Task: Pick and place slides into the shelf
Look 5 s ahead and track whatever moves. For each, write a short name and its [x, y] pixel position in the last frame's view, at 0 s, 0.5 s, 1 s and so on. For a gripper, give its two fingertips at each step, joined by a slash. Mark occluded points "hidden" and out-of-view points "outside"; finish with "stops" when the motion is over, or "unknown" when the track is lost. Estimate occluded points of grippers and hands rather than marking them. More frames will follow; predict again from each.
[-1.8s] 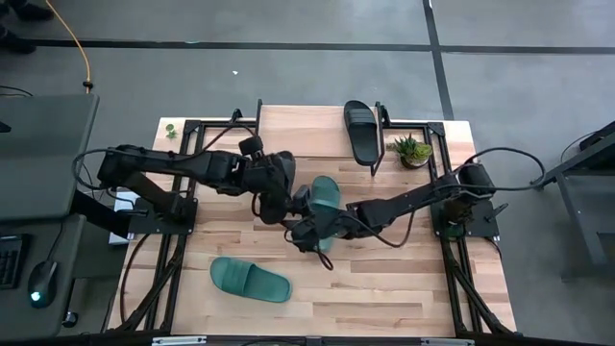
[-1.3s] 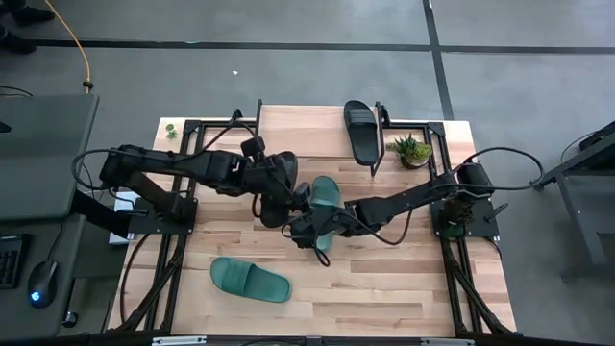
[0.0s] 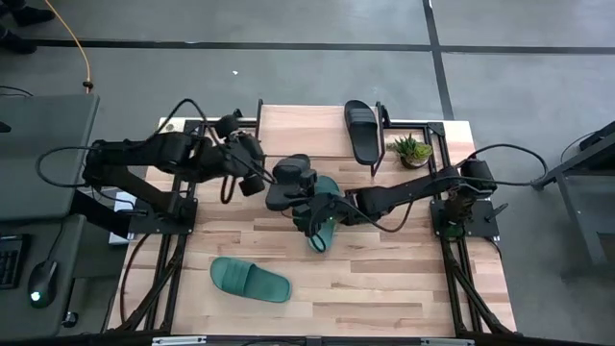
black slide sandal: [288, 183] [297, 161] [307, 140] [317, 132] [327, 125] [329, 123] [329, 123] [330, 125] [332, 130] [334, 134] [334, 135]
robot's left gripper: [260, 142]/[265, 153] [249, 150]/[253, 161] [247, 165]/[251, 174] [253, 169]/[256, 178] [256, 171]/[259, 181] stops
robot's right gripper: [285, 195]/[285, 193] [291, 175]/[291, 173] [302, 154]/[302, 153] [326, 153]/[327, 151] [331, 138]/[331, 136] [330, 134]/[331, 133] [330, 135]/[330, 132] [330, 140]/[330, 135] [331, 147]/[333, 133] [340, 154]/[343, 137] [348, 156]/[350, 138]

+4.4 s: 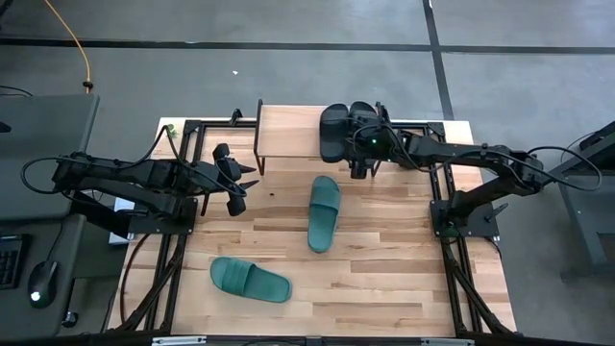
robot's right gripper: [339, 154]/[341, 136] [345, 155]/[347, 137] [348, 150]/[351, 133] [335, 142]/[338, 123] [317, 137]/[320, 119] [312, 139]/[314, 122] [322, 137]/[325, 120] [310, 142]/[312, 125] [298, 165]/[298, 146] [307, 194]/[307, 175] [322, 210]/[323, 192]

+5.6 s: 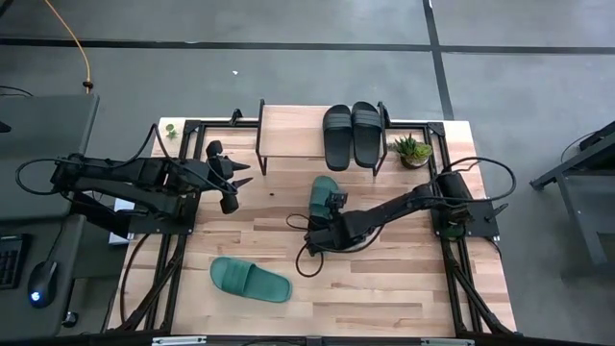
green slide sandal: [324, 213] [324, 213] [324, 213] [323, 213] [321, 215] [319, 218] [317, 221] [315, 223] [316, 220] [317, 214] [314, 194]
robot's right gripper: [322, 219]/[325, 203] [317, 211]/[321, 196] [317, 208]/[321, 194] [320, 205]/[323, 196] [322, 203]/[322, 202] [322, 204]/[322, 204] [320, 207]/[320, 207] [317, 207]/[317, 207] [317, 202]/[317, 202] [315, 200]/[315, 200] [310, 188]/[310, 188]

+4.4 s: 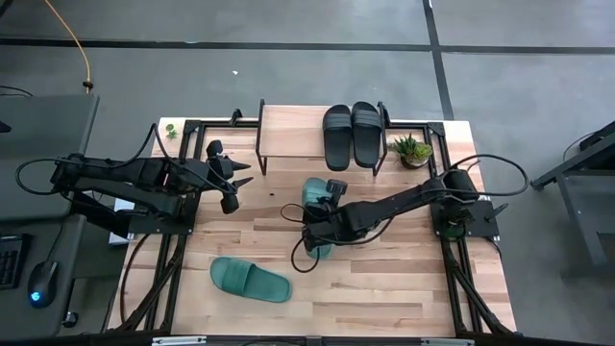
green slide sandal: [317, 218] [314, 198] [312, 178] [309, 156] [307, 136] [306, 127] [307, 127] [310, 129] stops
robot's right gripper: [317, 200]/[317, 200] [310, 191]/[310, 191] [309, 169]/[309, 169] [311, 136]/[311, 136] [308, 113]/[308, 113] [306, 106]/[306, 106] [306, 109]/[306, 109] [311, 115]/[311, 115] [312, 116]/[312, 114] [312, 118]/[314, 108] [307, 123]/[310, 111]

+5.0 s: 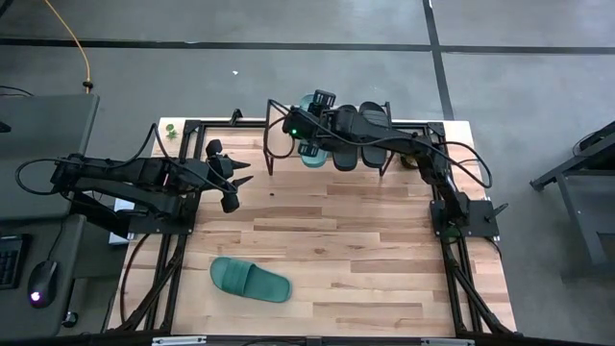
robot's left gripper: [251, 166]/[254, 176] [246, 162]/[249, 172] [244, 164]/[247, 173] [240, 185]/[242, 194] [237, 198]/[239, 206] [235, 199]/[238, 207] [240, 198]/[243, 206] stops
robot's right gripper: [307, 123]/[310, 111] [300, 154]/[303, 143] [294, 185]/[296, 173] [294, 198]/[295, 185] [294, 206]/[294, 194] [284, 254]/[281, 242] [289, 293]/[284, 281] [290, 299]/[283, 289] [291, 298]/[285, 290] [290, 294]/[288, 291] [291, 290]/[291, 290]

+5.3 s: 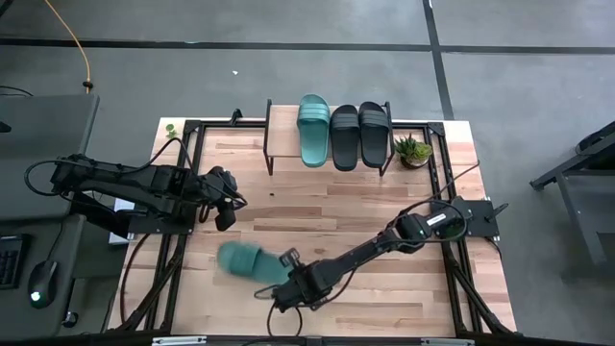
green slide sandal: [258, 264] [276, 232] [277, 229] [277, 226] [279, 225] [281, 227] stops
robot's left gripper: [242, 198]/[244, 206] [245, 197]/[247, 205] [246, 192]/[248, 200] [252, 199]/[253, 209] [253, 200]/[255, 211] [258, 207]/[260, 217] [266, 214]/[268, 222] [278, 229]/[279, 239] [281, 229]/[282, 245] [282, 218]/[284, 234] [276, 210]/[280, 226]
robot's right gripper: [295, 277]/[295, 277] [295, 255]/[295, 255] [293, 247]/[293, 247] [294, 240]/[294, 240] [294, 231]/[294, 231] [303, 230]/[303, 230] [315, 215]/[315, 215] [316, 212]/[316, 212] [320, 191]/[320, 191] [330, 165]/[330, 165] [330, 169]/[330, 169]

